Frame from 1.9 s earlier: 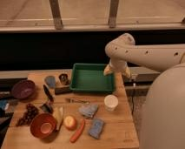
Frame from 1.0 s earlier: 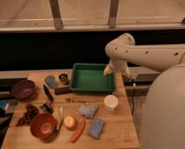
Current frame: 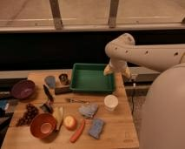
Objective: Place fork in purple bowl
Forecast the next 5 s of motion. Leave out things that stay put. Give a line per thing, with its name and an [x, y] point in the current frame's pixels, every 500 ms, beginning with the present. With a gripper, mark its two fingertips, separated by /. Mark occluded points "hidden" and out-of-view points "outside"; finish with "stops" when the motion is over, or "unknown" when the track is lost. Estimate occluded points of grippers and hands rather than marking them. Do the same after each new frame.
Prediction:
robot's right gripper: [106, 76]/[126, 77] [103, 78]/[123, 78] [87, 87]/[105, 81] [81, 91]/[99, 83] [76, 94]/[92, 85] [66, 97]/[81, 87] [63, 100]/[78, 89] [63, 104]/[78, 93] [65, 107]/[79, 96] [67, 108]/[80, 97] [71, 108]/[82, 98]

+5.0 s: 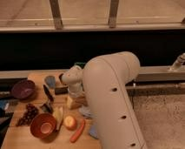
metal fork: [77, 101] [77, 101] [77, 101] [76, 99] [74, 96] [69, 88] [62, 79] [57, 75] [62, 78] [56, 77] [47, 75]
robot's right gripper: [71, 108]/[82, 98] [75, 105]/[80, 101] [76, 105]/[79, 102] [75, 105]/[78, 103] [73, 99]/[77, 96] [71, 91]/[75, 88] [62, 83]/[65, 80] [56, 81]/[59, 78] [59, 83]/[62, 80] [58, 82]/[61, 79] [47, 79]/[49, 76]

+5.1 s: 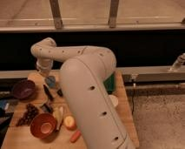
metal fork: [45, 74] [29, 76] [41, 75] [43, 75] [42, 74] [42, 74] [31, 79] [25, 80] [21, 81] [20, 86] [21, 89]
robot's right gripper: [44, 79]/[47, 76] [30, 80]/[32, 76] [37, 77]/[40, 74] [46, 78]/[48, 75] [38, 74]/[41, 71] [39, 75]/[42, 72] [29, 83]/[31, 79] [22, 83]/[24, 80] [15, 86]/[17, 82] [13, 90]/[14, 86] [12, 95]/[18, 83]

